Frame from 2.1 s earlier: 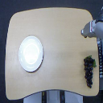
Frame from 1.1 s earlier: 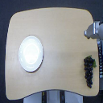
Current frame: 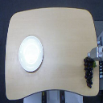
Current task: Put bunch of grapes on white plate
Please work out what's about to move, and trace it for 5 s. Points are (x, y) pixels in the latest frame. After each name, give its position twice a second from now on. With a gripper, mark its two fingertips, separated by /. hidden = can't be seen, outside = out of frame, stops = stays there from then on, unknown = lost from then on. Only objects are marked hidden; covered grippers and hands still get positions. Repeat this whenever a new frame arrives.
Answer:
bunch of dark grapes: (89, 70) (89, 70) (89, 70) (89, 70) (89, 70) (89, 70) (89, 70) (89, 70) (89, 68) (86, 63) (77, 57)
robot gripper: (91, 59)/(101, 59) (87, 63)/(101, 63) (85, 65)/(98, 65) (83, 66)/(96, 67) (83, 68)/(96, 68) (84, 68)/(95, 69) (86, 67)/(93, 67) (87, 66)/(92, 66) (87, 64)/(91, 65) (84, 59)/(87, 59) (75, 53)/(79, 53)

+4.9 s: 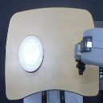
bunch of dark grapes: (80, 58) (65, 55) (49, 53) (39, 48) (32, 45) (29, 49) (29, 54) (30, 54) (30, 55) stops
robot gripper: (78, 53)/(82, 53) (62, 50)/(66, 50) (46, 49)/(50, 48) (36, 43)/(40, 43) (30, 40)/(34, 40) (27, 44)/(31, 44) (27, 49)/(31, 49) (27, 50)/(32, 49) (26, 50)/(33, 49) (25, 50)/(34, 49) (21, 49)/(33, 48)

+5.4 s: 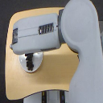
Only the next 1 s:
robot gripper: (18, 49)/(33, 47) (20, 45)/(35, 43) (22, 40)/(38, 40)

